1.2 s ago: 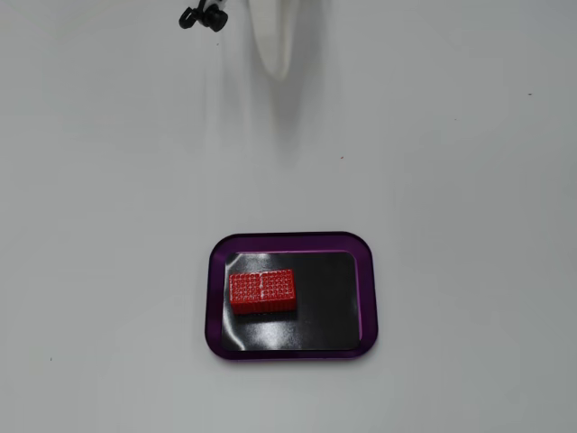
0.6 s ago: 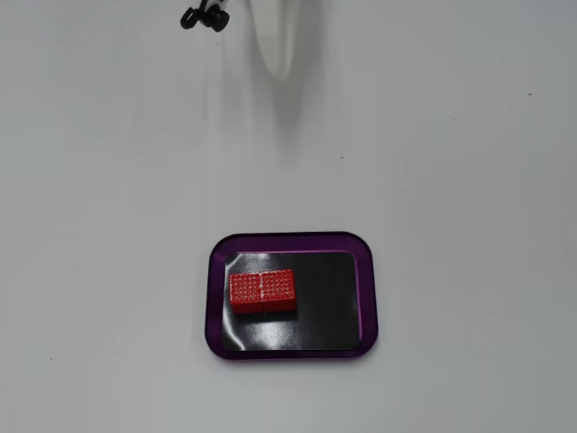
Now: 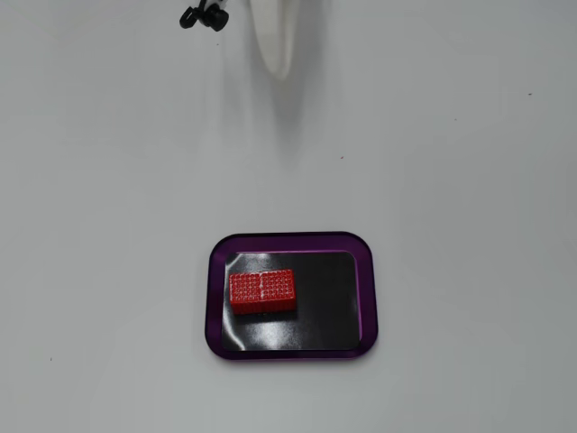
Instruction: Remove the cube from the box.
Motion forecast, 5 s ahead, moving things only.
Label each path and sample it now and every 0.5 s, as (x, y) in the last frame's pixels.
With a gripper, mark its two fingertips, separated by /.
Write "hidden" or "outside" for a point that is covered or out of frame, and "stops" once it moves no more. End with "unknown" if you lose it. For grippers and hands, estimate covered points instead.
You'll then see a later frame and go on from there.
red block: (262, 291) (262, 291) (262, 291) (262, 291) (262, 291) (262, 283) (256, 248) (248, 196) (257, 163) (281, 153) (292, 156)
white robot gripper: (275, 73)/(281, 79) (267, 34)/(273, 42) (268, 99)/(272, 118) (257, 263)/(265, 238) (262, 325)/(267, 273) (270, 315)/(270, 276) (269, 276)/(268, 247) (263, 224)/(264, 197) (270, 188)/(271, 164) (293, 175)/(293, 152) (305, 177)/(303, 150)

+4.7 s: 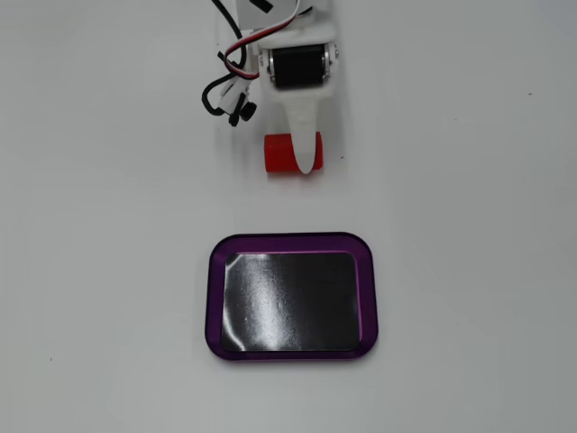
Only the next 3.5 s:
red block: (293, 152) (292, 159) (293, 168) stops
white robot gripper: (306, 173)/(304, 151) (304, 180)/(303, 149) (304, 153)/(302, 133) (263, 69)/(277, 86) (242, 34)/(264, 66) (250, 59)/(268, 80) (255, 66)/(269, 80) (260, 73)/(270, 80)

